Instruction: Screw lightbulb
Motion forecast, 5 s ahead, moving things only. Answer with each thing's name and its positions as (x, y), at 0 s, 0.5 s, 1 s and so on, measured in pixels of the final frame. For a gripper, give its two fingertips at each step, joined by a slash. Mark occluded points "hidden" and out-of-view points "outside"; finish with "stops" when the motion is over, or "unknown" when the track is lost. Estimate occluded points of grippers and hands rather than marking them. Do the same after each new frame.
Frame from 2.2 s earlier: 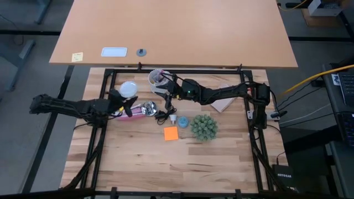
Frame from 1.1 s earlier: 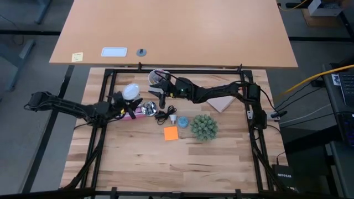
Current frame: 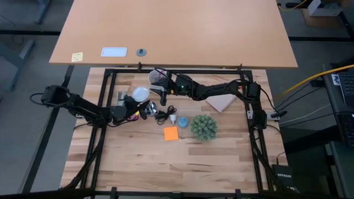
robot's right gripper: (150, 88)/(151, 84) (150, 88)/(151, 83) (150, 88)/(151, 83) (150, 88)/(151, 83) (150, 88)/(151, 83) (150, 88)/(151, 83) (150, 88)/(151, 84) (150, 88)/(151, 84) (150, 90)/(151, 85) (148, 97)/(148, 92) (148, 97)/(149, 92)

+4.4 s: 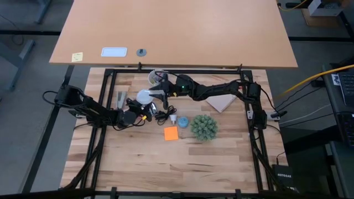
robot's right gripper: (149, 95)/(149, 90) (148, 97)/(148, 91) (149, 99)/(150, 93) (149, 102)/(149, 97) stops

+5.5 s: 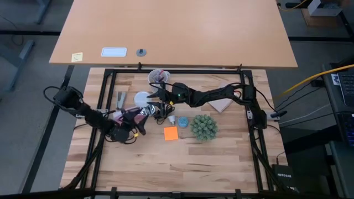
robot's left gripper: (143, 110)/(149, 116) (144, 118)/(147, 122) (141, 115)/(141, 115) (141, 111)/(141, 111) (141, 113)/(141, 113) (140, 109)/(140, 109) (140, 111)/(140, 111) (139, 111)/(139, 111) (138, 110)/(138, 110) (138, 106)/(138, 106) (138, 106)/(138, 106)

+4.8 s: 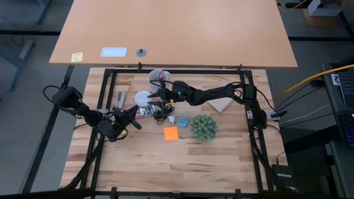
robot's left gripper: (138, 106)/(138, 106) (138, 106)/(138, 106) (137, 106)/(137, 106) (140, 110)/(140, 110) (140, 108)/(140, 108) (139, 106)/(139, 106) (139, 105)/(139, 105) (139, 106)/(139, 106) (146, 110)/(146, 110) (142, 109)/(142, 109) (142, 106)/(142, 106)

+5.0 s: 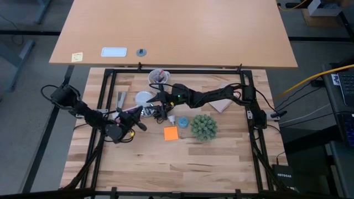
large white light bulb: (144, 99) (144, 96) (140, 91) (135, 89) stops
small white light bulb: (172, 120) (172, 120) (172, 120) (172, 120) (172, 120) (172, 120) hidden hidden hidden hidden (189, 112)
orange sticky note pad: (171, 133) (171, 133) (171, 133) (171, 133) (171, 133) (171, 133) (171, 133) (172, 132) (175, 128) (176, 125) (176, 124)
robot's right gripper: (147, 108)/(147, 103) (148, 113)/(148, 108) (149, 113)/(148, 108) (149, 112)/(148, 108) (148, 112)/(147, 108) (151, 126)/(149, 122) (159, 138)/(159, 133) (163, 132)/(164, 127) (172, 119)/(173, 115) (179, 106)/(180, 102) (182, 108)/(183, 103)

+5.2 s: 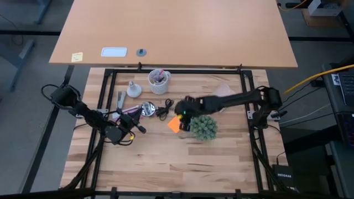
small white light bulb: hidden (188, 111) (185, 107) (184, 104) stops
orange sticky note pad: (176, 124) (176, 124) (178, 120) (179, 117) stops
green succulent plant: (204, 128) (212, 128) (219, 125) stops
robot's left gripper: (142, 109)/(142, 109) (142, 109)/(142, 109) (142, 109)/(142, 109) (142, 109)/(142, 109) (141, 106)/(141, 106) (129, 89)/(130, 90) (118, 78)/(124, 81) (116, 72)/(123, 74) (122, 83)/(128, 84) (125, 89)/(131, 91) (126, 89)/(133, 92)
robot's right gripper: (179, 118)/(180, 113) (189, 132)/(190, 128) (208, 112)/(209, 108) (211, 97)/(211, 92) (214, 83)/(215, 79) (199, 74)/(200, 70) (172, 83)/(173, 78) (170, 84)/(170, 79) (171, 89)/(171, 85) stops

